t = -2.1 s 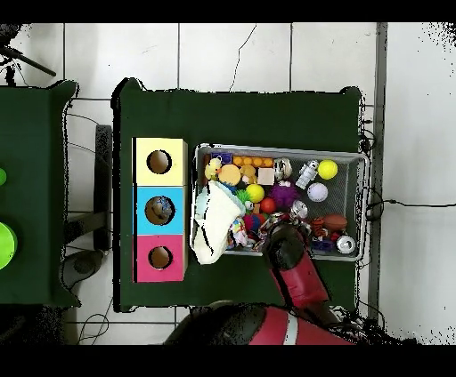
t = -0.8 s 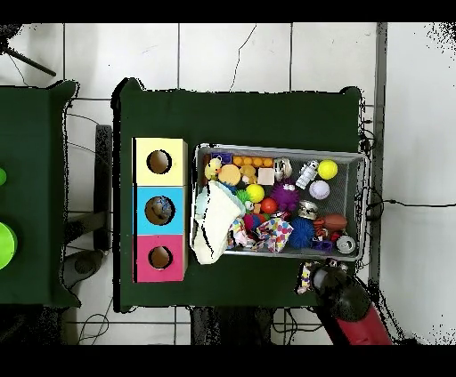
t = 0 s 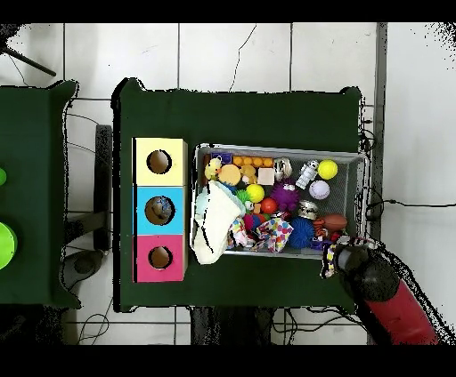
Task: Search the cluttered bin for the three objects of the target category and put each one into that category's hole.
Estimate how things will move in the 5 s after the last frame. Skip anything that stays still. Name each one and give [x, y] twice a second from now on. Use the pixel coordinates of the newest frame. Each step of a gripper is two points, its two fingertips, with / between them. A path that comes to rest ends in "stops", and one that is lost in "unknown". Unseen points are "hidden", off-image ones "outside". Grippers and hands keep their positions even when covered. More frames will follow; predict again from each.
polka-dot cloth bundle: [333, 260] [341, 249] [326, 232] [302, 211] [273, 202] [261, 203] stops
gripper: [357, 253]/[357, 253] [363, 240]/[363, 240] [349, 223]/[349, 223] [323, 204]/[323, 204] [295, 198]/[294, 200] [302, 201]/[295, 214] [339, 221]/[330, 233] [365, 255]/[352, 264] [339, 254]/[328, 262] [313, 258]/[304, 268] [314, 267]/[306, 277]

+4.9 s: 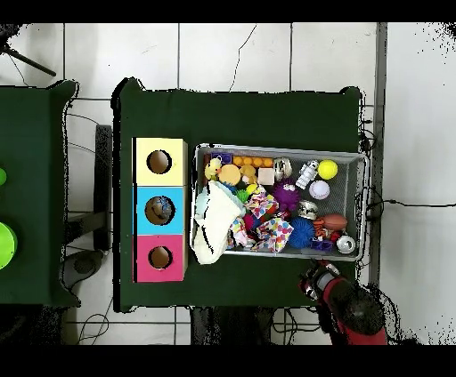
gripper: [313, 265]/[304, 276] [322, 269]/[314, 281] [342, 264]/[335, 276] [368, 269]/[361, 280] [384, 272]/[378, 284] [394, 270]/[389, 282] [395, 268]/[390, 279] [386, 264]/[381, 275] [378, 262]/[374, 273] [372, 259]/[368, 270] [375, 252]/[370, 262]

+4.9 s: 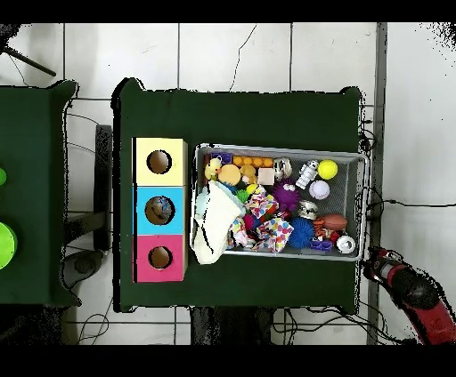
gripper: [374, 254]/[369, 264] [380, 243]/[374, 253] [378, 236]/[372, 245] [374, 234]/[374, 234] [374, 234]/[374, 234] [389, 233]/[389, 233] [410, 231]/[410, 231] [430, 235]/[430, 235] outside outside outside

